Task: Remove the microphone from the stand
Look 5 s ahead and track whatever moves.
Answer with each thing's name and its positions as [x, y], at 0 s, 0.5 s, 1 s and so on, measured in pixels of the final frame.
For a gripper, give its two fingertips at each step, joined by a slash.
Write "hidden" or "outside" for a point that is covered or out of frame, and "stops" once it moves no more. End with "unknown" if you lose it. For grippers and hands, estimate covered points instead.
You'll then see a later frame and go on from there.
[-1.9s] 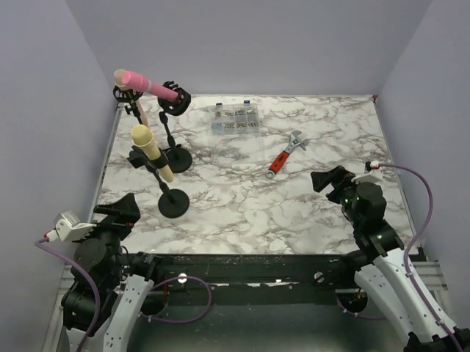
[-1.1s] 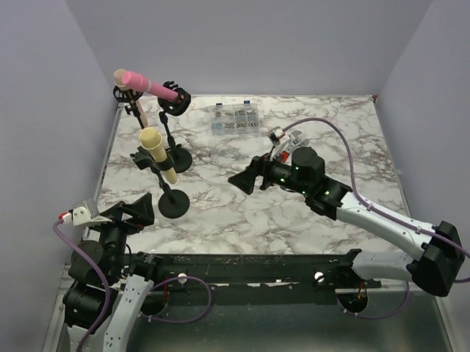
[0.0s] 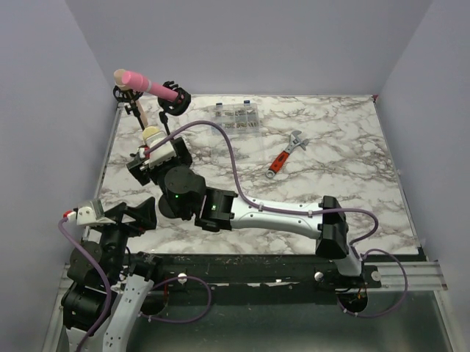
yellow microphone: [159, 153] [158, 153] [173, 154] [206, 158] [217, 157] [216, 159] [215, 160] [214, 154] [226, 119] [293, 123] [323, 160]
black round-base stand with clip: [164, 186] [164, 186] [177, 190] [200, 195] [208, 196] stops
robot's left gripper: [126, 202]/[153, 197] [128, 202]/[155, 198] [141, 200]/[166, 202] [164, 195]/[186, 207] [186, 174]/[205, 195] [190, 159]/[210, 181] [197, 164]/[206, 174] [199, 167]/[204, 173] [200, 167]/[206, 174] stops
robot's right gripper: [138, 155]/[167, 140] [147, 148]/[160, 142] [158, 152]/[170, 143] [195, 157]/[205, 147] [207, 158]/[216, 147] [205, 161]/[213, 150] [203, 161]/[211, 150] [200, 154]/[209, 143] [208, 112]/[220, 103] [296, 104]/[311, 104] [329, 142]/[339, 147]

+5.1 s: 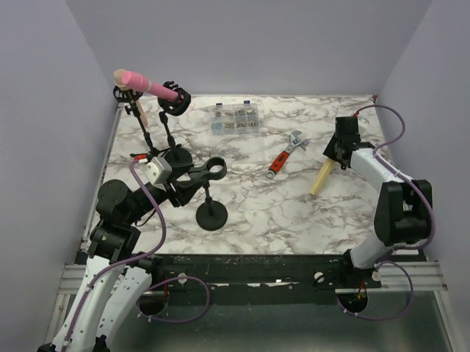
yellow microphone: [326, 169] [324, 174] [321, 172] [315, 169] stops
black round-base stand with clip: [210, 195] [210, 196] [210, 197] [210, 197] [210, 197] [210, 197] [210, 197] [210, 197] [210, 202] [210, 206] [211, 195]
robot's left gripper: [197, 168]/[206, 178] [197, 168]/[206, 179] [197, 169]/[206, 180] [192, 165]/[211, 189] [178, 155]/[201, 177] [163, 156]/[190, 174] [156, 157]/[185, 174] stops
robot's right gripper: [329, 153]/[338, 157] [324, 163]/[333, 167] [318, 160]/[336, 167] [311, 147]/[333, 154] [261, 143]/[278, 147] [228, 163]/[237, 170] [204, 171]/[215, 177] [203, 170]/[210, 174] [205, 181]/[211, 184] [203, 190]/[208, 193] [208, 170]/[213, 174]

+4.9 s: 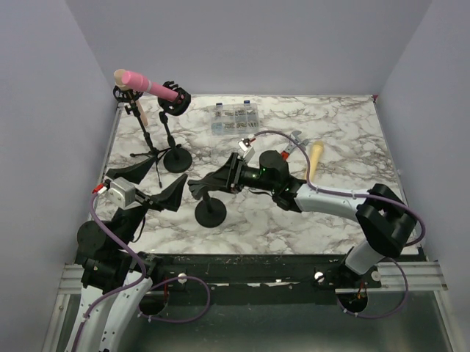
black round-base stand with clip: [209, 201] [217, 177] [222, 166] stops
robot's left gripper: [157, 157]/[186, 173] [157, 157]/[186, 173] [157, 157]/[186, 173] [153, 155]/[182, 166] [157, 150]/[184, 152] [126, 110]/[149, 98] [128, 99]/[146, 81] [135, 86]/[144, 77] [136, 78]/[136, 78] [119, 71]/[133, 61] [130, 84]/[147, 67]
robot's right gripper: [204, 181]/[209, 185] [217, 149]/[222, 154] [219, 143]/[231, 151] [231, 144]/[247, 149] [248, 155]/[266, 157] [259, 158]/[277, 157] [267, 156]/[285, 154] stops

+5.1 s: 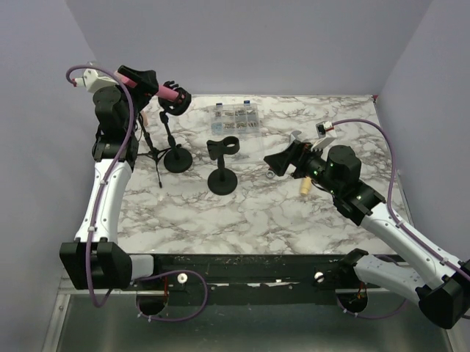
pink microphone: [148, 86] [147, 81] [140, 76] [153, 92] [208, 132] [228, 146] [234, 152] [249, 149] [300, 146] [329, 168] [325, 174]
robot's left gripper: [136, 86]/[151, 70] [141, 80]/[149, 73] [120, 64]/[130, 57] [152, 81]/[161, 81] [205, 119]/[208, 126] [226, 130]/[228, 134] [233, 135]/[234, 137] [230, 135]/[236, 142] [220, 129]/[231, 139] stops
robot's right gripper: [266, 157]/[285, 156] [266, 157]/[285, 156] [265, 158]/[284, 157] [259, 158]/[278, 156] [246, 170]/[252, 163] [234, 172]/[236, 167] [233, 174]/[234, 171] [240, 167]/[244, 165] [299, 157]/[308, 160] [321, 178]/[330, 182] [318, 181]/[327, 185]

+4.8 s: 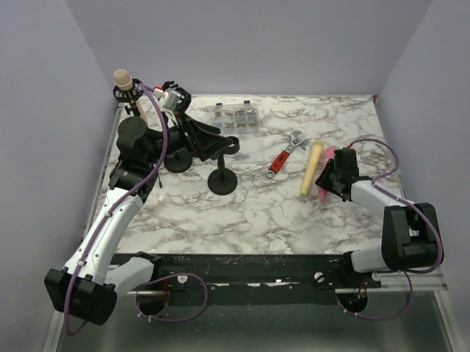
robot's left gripper: [220, 129]/[231, 139] [220, 129]/[231, 139] [216, 127]/[230, 138] [177, 110]/[201, 117] [158, 115]/[183, 116] [154, 125]/[167, 118] [155, 121]/[161, 112] [156, 117]/[161, 109] [156, 116]/[161, 109] [159, 115]/[163, 109] [161, 118]/[165, 113]
robot's right gripper: [318, 182]/[327, 186] [315, 179]/[328, 185] [312, 173]/[331, 182] [310, 169]/[329, 178] [309, 167]/[327, 174] stops

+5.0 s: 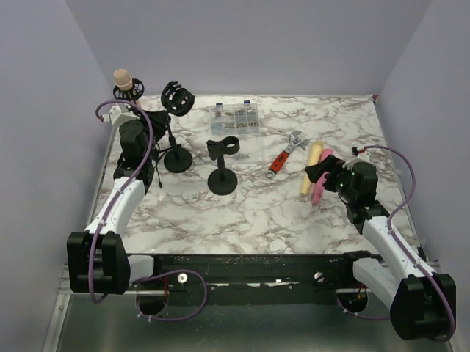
black round-base stand with shock mount: [175, 128] [176, 132] [178, 138] [179, 140] [174, 142] stops
beige microphone: [131, 96] [131, 96] [131, 96] [131, 96] [131, 96] [131, 96] [131, 96] [131, 96] [128, 93] [116, 72] [98, 55]
robot's left gripper: [161, 118]/[165, 113] [162, 119]/[166, 115] [166, 136]/[169, 132] [163, 146]/[175, 133] [143, 137]/[162, 121] [114, 86]/[140, 74] [111, 84]/[137, 74] [112, 82]/[128, 77] [115, 82]/[128, 78] [105, 63]/[119, 58] [79, 42]/[98, 36]

